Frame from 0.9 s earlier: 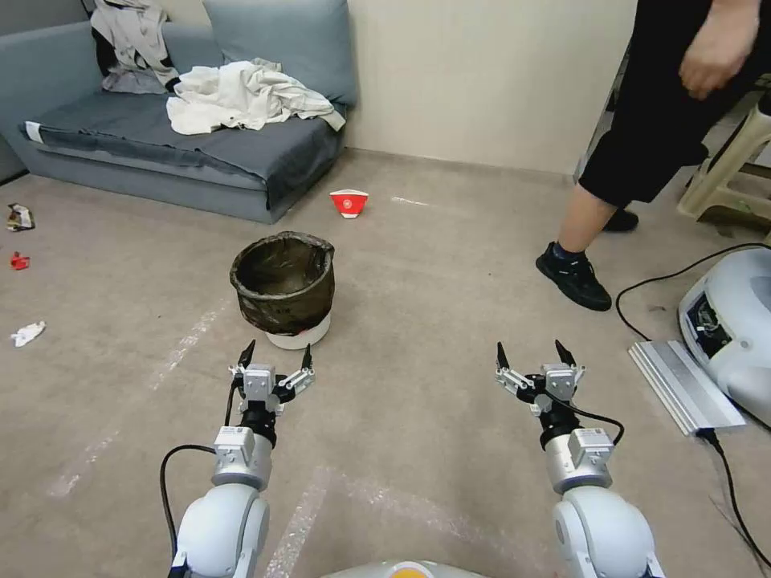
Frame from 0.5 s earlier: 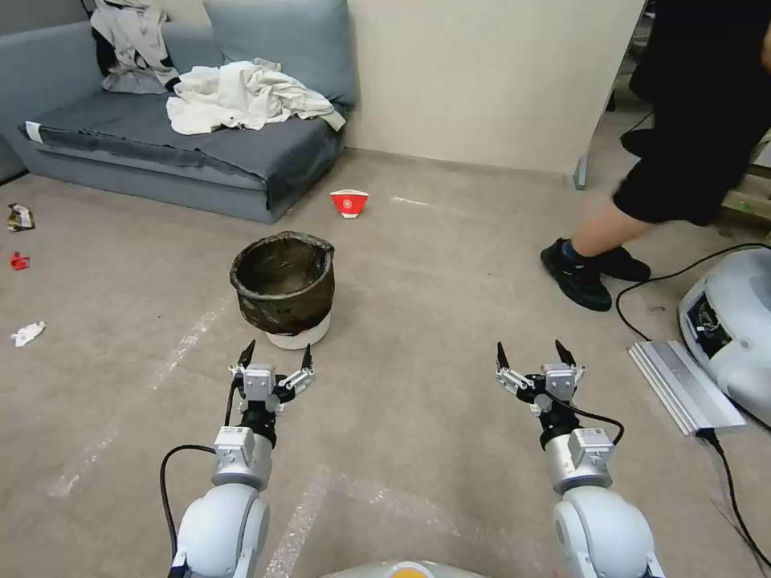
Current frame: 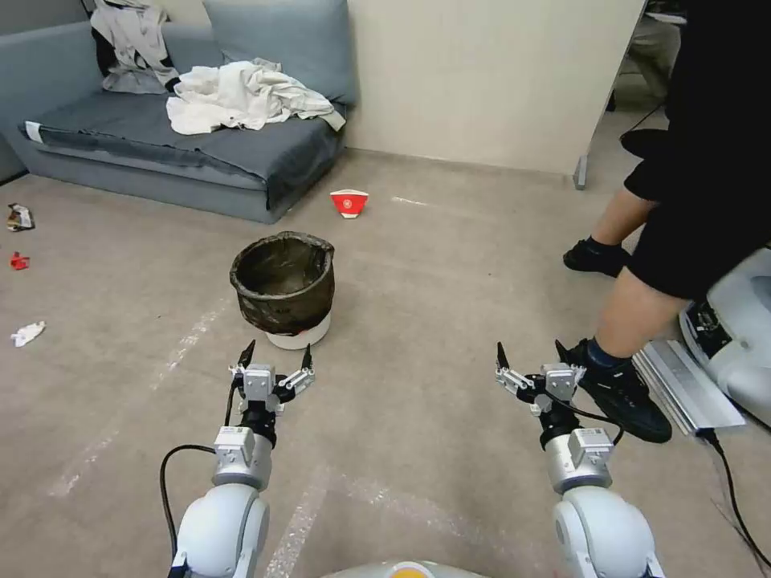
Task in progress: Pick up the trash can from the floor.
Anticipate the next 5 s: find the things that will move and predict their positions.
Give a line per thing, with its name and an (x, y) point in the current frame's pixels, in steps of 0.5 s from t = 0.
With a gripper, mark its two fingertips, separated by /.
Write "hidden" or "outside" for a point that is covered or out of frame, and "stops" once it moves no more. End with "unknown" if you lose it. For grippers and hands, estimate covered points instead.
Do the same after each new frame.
trash can with black liner: (283, 290) (283, 290) (283, 290) (284, 290) (330, 283) (376, 278) (373, 290) (376, 306) (374, 329) (373, 354) (373, 379)
robot's left gripper: (256, 341)/(311, 344) (221, 339)/(283, 339) (140, 340)/(223, 333) (143, 344)/(225, 337) (144, 343)/(226, 337) (139, 339)/(222, 331) (139, 340)/(222, 332) (140, 340)/(222, 332) (141, 340)/(223, 332) (144, 341)/(226, 334) (166, 326)/(242, 326)
robot's right gripper: (556, 337)/(499, 340) (571, 331)/(508, 331) (604, 324)/(530, 321) (605, 321)/(531, 319) (605, 321)/(531, 318) (605, 323)/(531, 318) (603, 325)/(530, 320) (601, 325)/(528, 321) (598, 326)/(526, 322) (596, 327)/(524, 323) (591, 327)/(520, 324)

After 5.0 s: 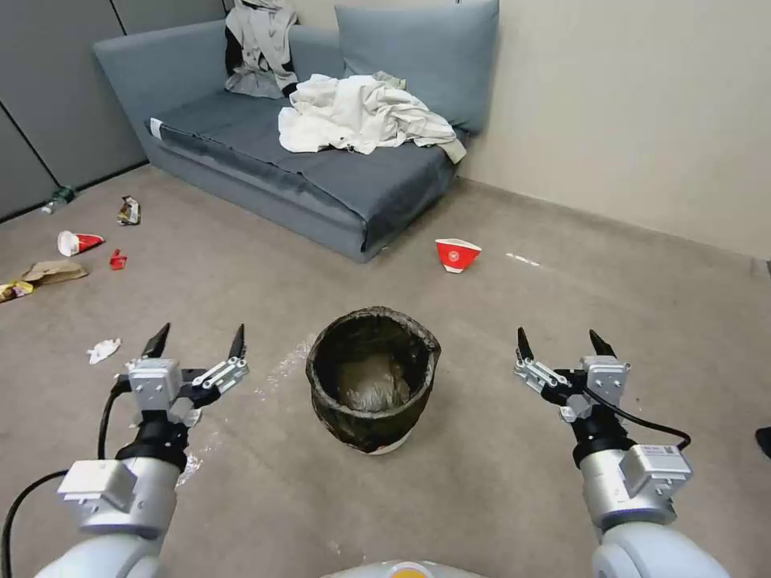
trash can with black liner: (373, 379) (373, 379) (373, 379) (373, 379) (373, 379) (376, 379) (379, 378) (383, 358) (367, 350) (351, 361) (356, 357)
robot's left gripper: (166, 326)/(242, 326) (219, 314)/(280, 319) (275, 308)/(326, 315) (288, 343)/(336, 343) (303, 354)/(348, 351) (313, 363)/(355, 358) (322, 356)/(340, 354) (331, 335)/(333, 335) (311, 326)/(313, 326) (287, 343)/(289, 343) (292, 335)/(294, 335)
robot's right gripper: (591, 327)/(520, 324) (575, 340)/(510, 337) (577, 345)/(515, 341) (591, 353)/(527, 349) (585, 358)/(521, 355) stops

